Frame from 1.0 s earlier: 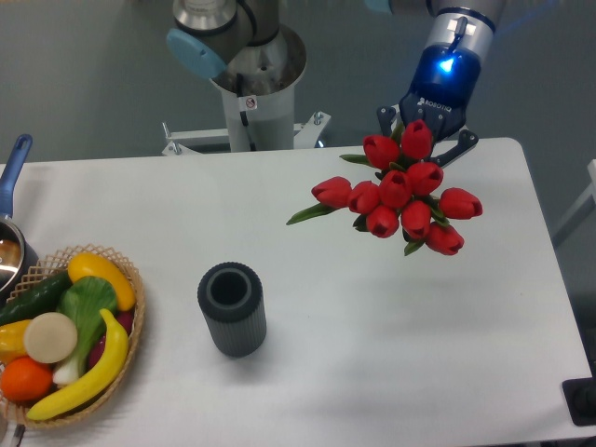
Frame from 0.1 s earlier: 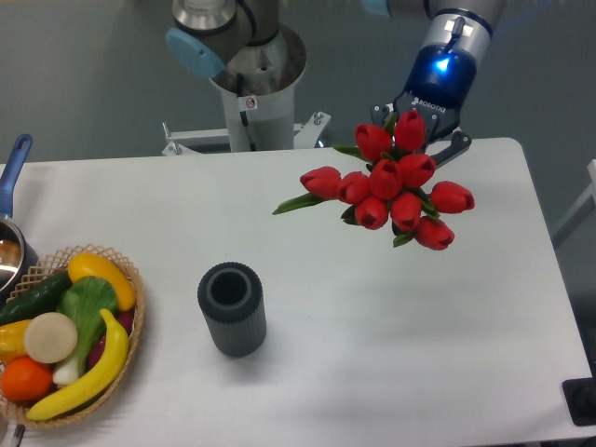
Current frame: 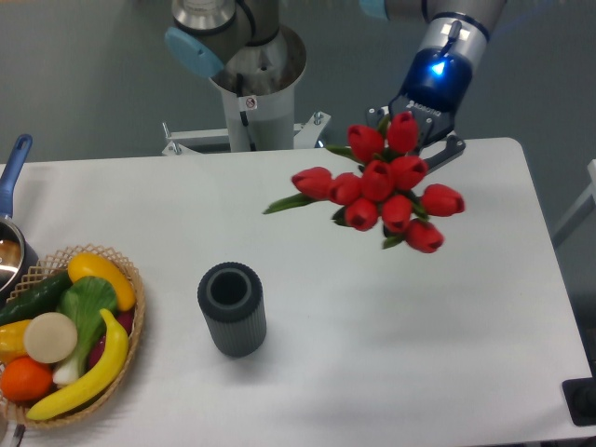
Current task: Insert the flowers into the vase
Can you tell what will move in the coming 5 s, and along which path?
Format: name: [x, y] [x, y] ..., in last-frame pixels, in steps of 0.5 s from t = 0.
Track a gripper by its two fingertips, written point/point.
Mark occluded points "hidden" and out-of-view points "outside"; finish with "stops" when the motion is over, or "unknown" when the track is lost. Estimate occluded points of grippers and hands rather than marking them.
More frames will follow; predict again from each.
red tulip bouquet: [378, 184] [290, 171] [210, 175] [190, 191] [170, 207] [178, 225] [188, 245] [196, 264] [199, 274] [201, 278] [195, 285]
gripper: [396, 197]/[385, 193] [322, 206]/[312, 199] [251, 218]/[243, 211] [215, 232]/[208, 224] [211, 248]/[205, 240] [214, 257]/[208, 249] [219, 268]/[212, 259] [223, 278]/[216, 269] [225, 285]/[219, 277] [226, 288]/[220, 279] [228, 291]/[221, 281]

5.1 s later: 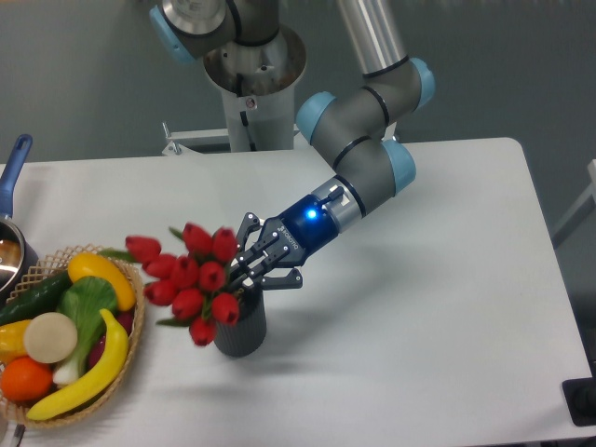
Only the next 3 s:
gripper: [229, 292]/[221, 281] [235, 295]/[222, 278] [262, 298]/[236, 267] [307, 273]/[263, 234] [390, 233]/[339, 208] [458, 177]/[402, 166] [476, 135]/[424, 125]

